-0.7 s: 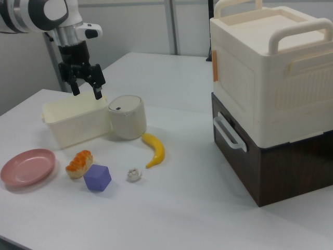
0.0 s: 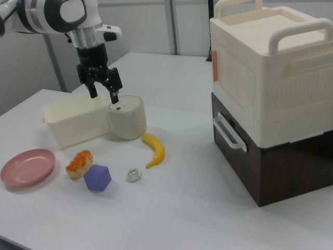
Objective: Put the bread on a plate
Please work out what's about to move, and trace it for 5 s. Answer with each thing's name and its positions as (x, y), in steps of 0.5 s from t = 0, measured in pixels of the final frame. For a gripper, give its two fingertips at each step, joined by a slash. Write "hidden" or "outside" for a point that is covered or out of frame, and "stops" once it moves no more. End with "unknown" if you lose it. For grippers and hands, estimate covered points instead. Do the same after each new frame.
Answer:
bread with orange topping: (80, 164) (80, 164) (80, 164) (80, 164) (80, 164) (74, 162) (62, 156) (50, 150) (37, 151) (32, 156) (35, 159)
gripper: (116, 102)/(96, 98) (116, 102)/(96, 98) (115, 105)/(94, 102) (111, 128)/(90, 125) (100, 144)/(79, 142) (93, 163)/(74, 161) (85, 162)/(77, 161) (67, 146)/(58, 145) (41, 150)/(31, 150) (43, 151)/(24, 149) (57, 135)/(38, 133)

